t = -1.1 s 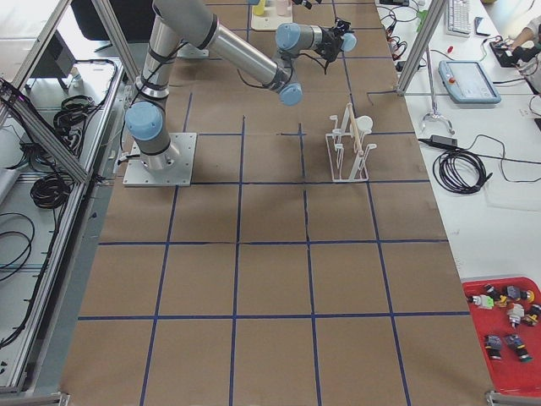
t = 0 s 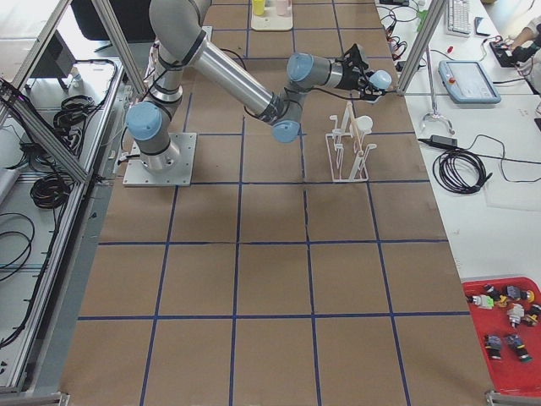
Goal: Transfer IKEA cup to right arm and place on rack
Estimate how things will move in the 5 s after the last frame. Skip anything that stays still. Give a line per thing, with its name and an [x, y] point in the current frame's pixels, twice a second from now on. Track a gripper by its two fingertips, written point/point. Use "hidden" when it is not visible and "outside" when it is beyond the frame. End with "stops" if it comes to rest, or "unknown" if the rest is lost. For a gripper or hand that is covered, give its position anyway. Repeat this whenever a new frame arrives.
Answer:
light blue cup: [380, 81] [385, 110] [384, 118] [383, 124] [382, 129] [380, 133] [378, 138] [373, 146] [369, 154] stops
robot's right gripper: [381, 78]/[386, 92] [387, 108]/[394, 122] [390, 119]/[397, 133] [386, 122]/[393, 136] [385, 127]/[391, 140] [383, 132]/[389, 146] [380, 134]/[386, 148] [378, 131]/[385, 151] [381, 121]/[389, 142] [373, 108]/[379, 130] [350, 99]/[354, 120]

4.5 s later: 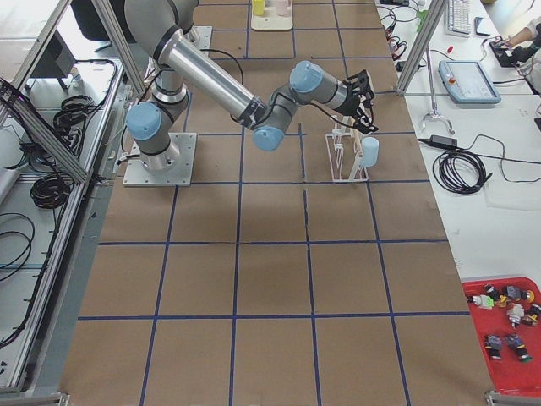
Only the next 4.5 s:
robot's right gripper: [372, 107]/[377, 130] [348, 98]/[352, 119] [314, 81]/[315, 103] [294, 75]/[294, 94] [281, 64]/[280, 81] [271, 60]/[270, 77] [276, 53]/[277, 69] stops

